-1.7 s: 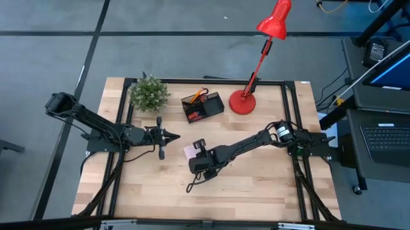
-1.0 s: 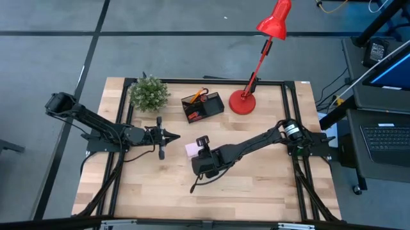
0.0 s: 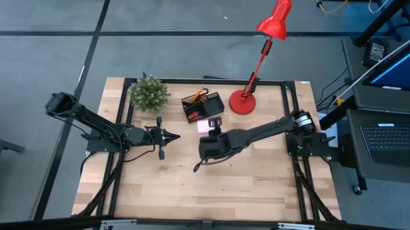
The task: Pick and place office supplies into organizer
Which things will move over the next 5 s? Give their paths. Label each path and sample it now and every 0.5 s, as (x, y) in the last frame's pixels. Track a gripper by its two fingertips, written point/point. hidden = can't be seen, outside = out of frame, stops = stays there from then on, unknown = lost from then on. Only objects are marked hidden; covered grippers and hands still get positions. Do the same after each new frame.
robot's right gripper: (209, 134)/(209, 134) (216, 117)/(216, 117) (219, 116)/(219, 116) (218, 112)/(218, 112) (216, 107)/(216, 107) (216, 104)/(216, 104) (215, 105)/(215, 105) (215, 105)/(215, 105) (216, 107)/(215, 104) (217, 109)/(216, 105) (214, 105)/(214, 105)

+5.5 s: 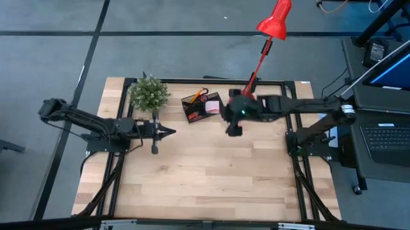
robot's left gripper: (177, 132)/(177, 132) (173, 121)/(173, 121) (165, 114)/(165, 114) (161, 112)/(161, 112) (163, 115)/(163, 115) stops
robot's right gripper: (220, 110)/(220, 110) (215, 128)/(215, 128) (224, 122)/(224, 122) (235, 115)/(235, 115) (247, 119)/(247, 119) (252, 120)/(252, 120) (252, 120)/(252, 119) (253, 124)/(253, 123) (259, 137)/(259, 136) (259, 142)/(259, 140) (259, 142)/(259, 140)

